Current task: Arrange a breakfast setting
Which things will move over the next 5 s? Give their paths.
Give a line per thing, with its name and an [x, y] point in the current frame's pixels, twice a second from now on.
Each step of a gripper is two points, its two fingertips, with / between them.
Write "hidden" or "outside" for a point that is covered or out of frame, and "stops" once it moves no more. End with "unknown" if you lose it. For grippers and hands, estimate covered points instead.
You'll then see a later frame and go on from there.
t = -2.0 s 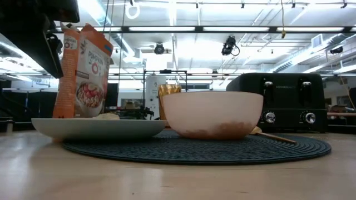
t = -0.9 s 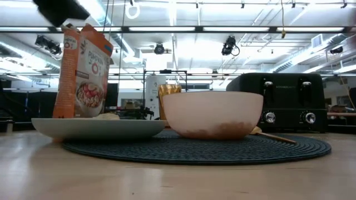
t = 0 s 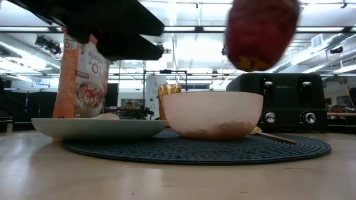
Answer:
red apple: [261, 30] [202, 21] [206, 11] [220, 46] [234, 81] [236, 93] [231, 95] [226, 96] [228, 95] [217, 89] [211, 84]
robot's left gripper: [164, 56]/[163, 31] [187, 34]/[194, 5] [194, 25]/outside [171, 32]/outside [162, 68]/[143, 41] [182, 40]/outside [189, 66]/[184, 42] [188, 40]/[184, 27] [194, 59]/[186, 29] [195, 82]/[203, 63] [210, 87]/[223, 66]
robot's right gripper: [275, 3]/[273, 4] outside outside outside [238, 49]/[237, 50] [240, 56]/[239, 57] [236, 59]/[235, 60] [235, 59]/[234, 60] [235, 59]/[234, 60] [227, 52]/[226, 53] [213, 48]/[212, 49]

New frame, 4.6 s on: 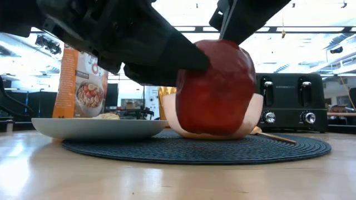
red apple: [215, 88] [210, 84] [205, 79] [180, 81] [155, 82] [144, 87] [142, 95] [141, 102] [140, 106] stops
robot's left gripper: [196, 82]/[203, 61] [215, 83]/[229, 60] [217, 82]/[230, 65] [181, 36]/[196, 28] [142, 77]/[160, 73] [137, 97]/[159, 98] [139, 107]/[161, 109] [139, 108]/[161, 111] [141, 104]/[163, 107] [142, 88]/[163, 86] [155, 55]/[171, 38]
robot's right gripper: [224, 52]/[223, 53] [212, 47]/[211, 48] [214, 45]/[213, 47] outside outside outside outside outside outside outside outside

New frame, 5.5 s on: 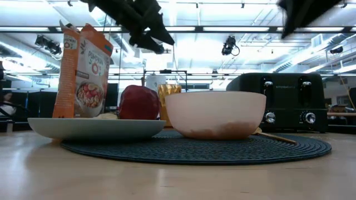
red apple: [139, 106] [139, 106] [132, 106] stops
gold faceted cup: [170, 106] [170, 106] [170, 106] [170, 106] [170, 106] [168, 106] [166, 106] [167, 101] [169, 97] [169, 93] [166, 92]
pink bowl of cereal: [215, 114] [215, 114] [209, 113] stops
white plate: [96, 128] [96, 128] [87, 129] stops
pale piece of bread: [103, 119] [103, 119] [95, 119] stops
robot's left gripper: [163, 50]/[174, 43] [151, 58]/[162, 53] [148, 61]/[160, 56] [157, 63]/[167, 58] [166, 80]/[166, 79] [170, 88]/[171, 89] [169, 91]/[169, 92] [175, 62]/[175, 62] [168, 64]/[167, 64] [167, 73]/[167, 72] [160, 75]/[160, 75]
robot's right gripper: [295, 30]/[282, 37] [252, 109]/[246, 101] [233, 108]/[227, 101] [236, 82]/[232, 78] [237, 60]/[235, 61] [238, 64]/[235, 64] [238, 62]/[235, 63] [242, 62]/[238, 63] [242, 64]/[238, 64] stops

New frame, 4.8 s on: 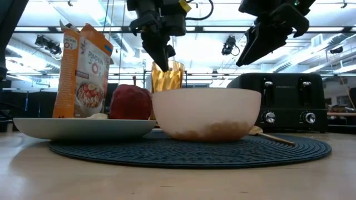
gold faceted cup: [167, 93] [164, 89] [158, 98] stops
robot's left gripper: [166, 71]/[165, 71] [163, 66]/[163, 65] [158, 74]/[157, 74] [158, 74]/[157, 74] [159, 74]/[156, 70] [158, 65]/[154, 61] outside outside [102, 23]/[98, 18] [92, 21]/[86, 14] [95, 44]/[91, 39]
robot's right gripper: [242, 64]/[238, 65] [243, 64]/[239, 65] [241, 65]/[237, 65] [239, 65]/[235, 66] [239, 65]/[235, 66] [239, 65]/[235, 66] [206, 5]/[204, 11] [218, 6]/[215, 11] [257, 23]/[256, 25] [266, 22]/[264, 24] [274, 49]/[273, 50]

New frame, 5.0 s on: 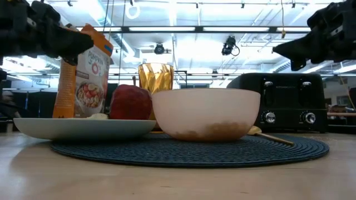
robot's left gripper: [95, 44]/[91, 39] [95, 45]/[91, 40] [95, 36]/[91, 32] [96, 39]/[92, 35] [96, 49]/[92, 46] stops
robot's right gripper: [274, 49]/[273, 50] [273, 58]/[272, 59] [270, 48]/[269, 49] [268, 51]/[268, 52] stops

